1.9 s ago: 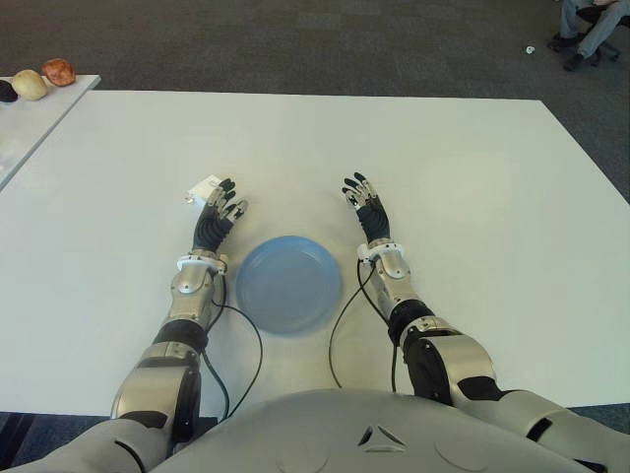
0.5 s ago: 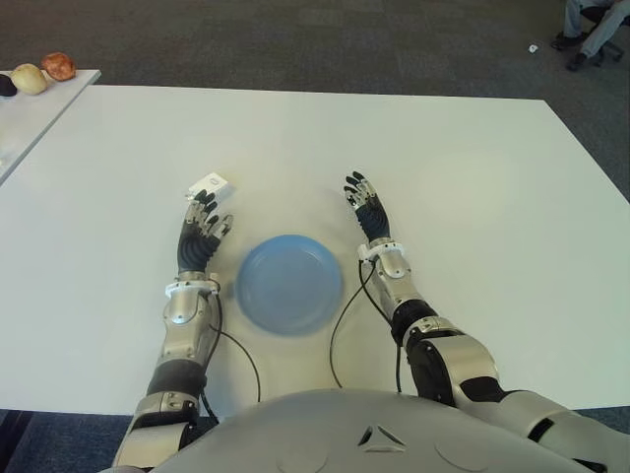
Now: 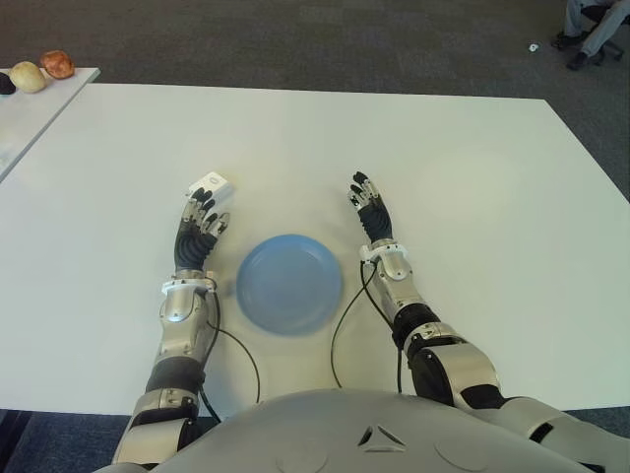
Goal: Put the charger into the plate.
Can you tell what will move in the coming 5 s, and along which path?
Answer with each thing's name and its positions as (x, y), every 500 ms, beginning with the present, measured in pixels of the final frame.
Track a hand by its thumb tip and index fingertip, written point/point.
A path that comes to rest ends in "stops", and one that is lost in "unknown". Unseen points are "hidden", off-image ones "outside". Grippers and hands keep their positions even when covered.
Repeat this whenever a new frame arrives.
left robot hand: (227, 215)/(210, 192) (223, 210)/(209, 189) (205, 168)/(187, 141) (220, 146)/(198, 108) (235, 124)/(208, 76) (250, 102)/(219, 43) (244, 144)/(220, 94) (246, 165)/(225, 120) (243, 183)/(221, 143) (240, 192)/(216, 156) (238, 201)/(212, 170)
right robot hand: (350, 189)/(354, 177) (355, 197)/(362, 178) (360, 195)/(370, 173) (358, 196)/(368, 174) (356, 197)/(367, 175) (354, 198)/(365, 176) (353, 200)/(363, 178) (355, 201)/(363, 179) (357, 200)/(364, 179) stops

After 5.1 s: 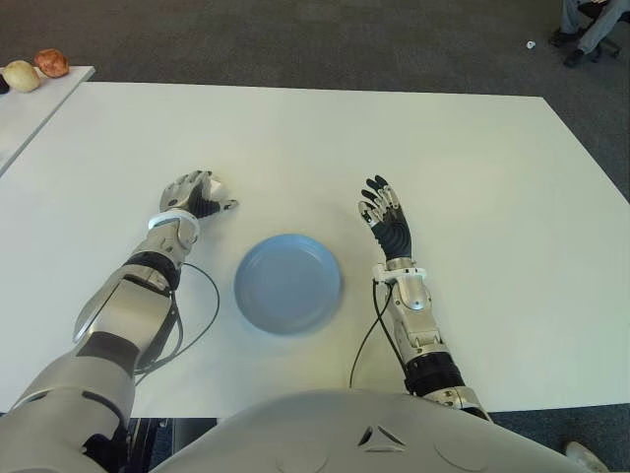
white charger: (211, 188) (209, 190) (206, 194) (202, 202) (200, 206) (200, 209) (201, 212) (201, 188) (208, 182) (214, 175) (222, 183)
left robot hand: (237, 203)/(211, 172) (235, 203)/(208, 174) (230, 203)/(205, 172) (229, 206)/(204, 182) (228, 209)/(202, 188) (230, 211)/(205, 191) (237, 209)/(210, 195) (237, 184)/(219, 158) (250, 177)/(232, 140) (263, 171)/(246, 122) (277, 179)/(262, 124)
right robot hand: (360, 204)/(367, 180) (363, 203)/(368, 180) (364, 202)/(369, 179) (364, 202)/(369, 178) (364, 202)/(369, 178) (365, 200)/(370, 177) (365, 199)/(369, 176) (364, 200)/(368, 178) (362, 202)/(366, 184) (360, 203)/(364, 190) (359, 204)/(363, 193)

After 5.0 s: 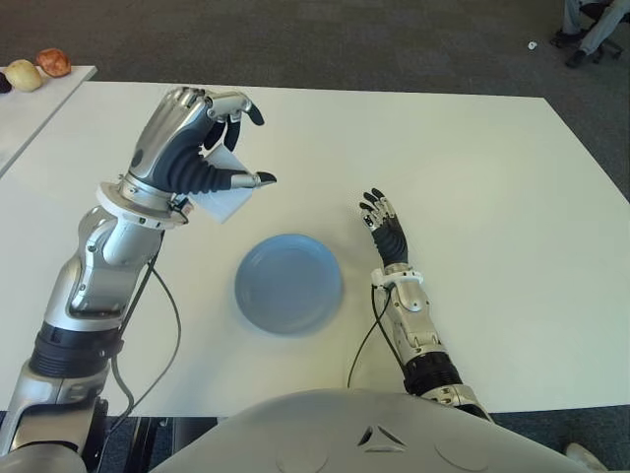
white charger: (222, 183) (249, 210) (283, 235) (294, 243) (296, 249) (291, 257) (281, 268) (270, 275) stops
left robot hand: (277, 179)/(262, 124) (301, 211)/(295, 158) (331, 243)/(333, 196) (336, 249)/(336, 208) (336, 253)/(333, 214) (330, 258)/(330, 216) (326, 259)/(332, 207) (328, 252)/(334, 186) (329, 234)/(327, 161) (290, 198)/(270, 122) (264, 204)/(242, 148)

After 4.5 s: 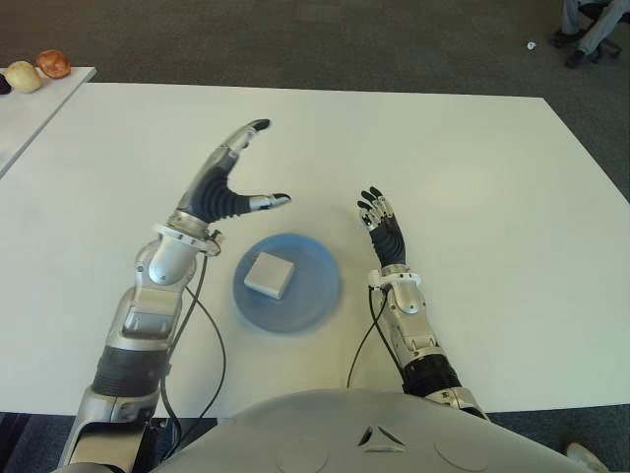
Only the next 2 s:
left robot hand: (290, 198)/(270, 122) (264, 204)/(242, 148) (237, 210)/(214, 174) (216, 214)/(193, 194) (218, 213)/(196, 193)

